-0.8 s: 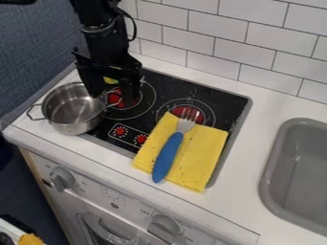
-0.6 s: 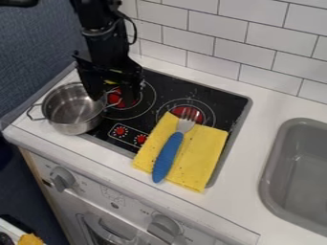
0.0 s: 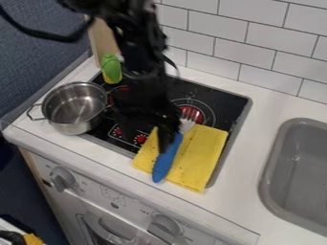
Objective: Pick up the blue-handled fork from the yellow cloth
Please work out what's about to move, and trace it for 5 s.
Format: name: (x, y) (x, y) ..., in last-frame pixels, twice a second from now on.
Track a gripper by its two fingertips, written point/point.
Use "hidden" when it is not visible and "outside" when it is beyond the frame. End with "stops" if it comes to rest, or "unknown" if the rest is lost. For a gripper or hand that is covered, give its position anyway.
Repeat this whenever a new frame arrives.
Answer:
blue-handled fork: (174, 144) (174, 144) (174, 144) (174, 144) (174, 144) (174, 144) (174, 144) (174, 143) (174, 143) (174, 141) (171, 128)
black robot gripper: (128, 140)/(163, 151) (140, 155)/(174, 171) (143, 158)/(175, 174) (144, 150)/(178, 167) (147, 149)/(178, 165) (151, 151)/(176, 164) (155, 153)/(168, 158) (154, 151)/(164, 155) (148, 148)/(171, 158) (143, 145)/(175, 161) (147, 134)/(172, 146)

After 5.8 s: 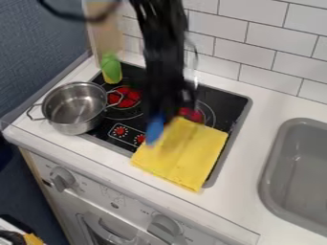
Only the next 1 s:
blue-handled fork: (167, 107) (161, 97) (155, 87)
black robot gripper: (152, 117)/(167, 122) (146, 107)/(160, 112) (139, 97)/(154, 103)

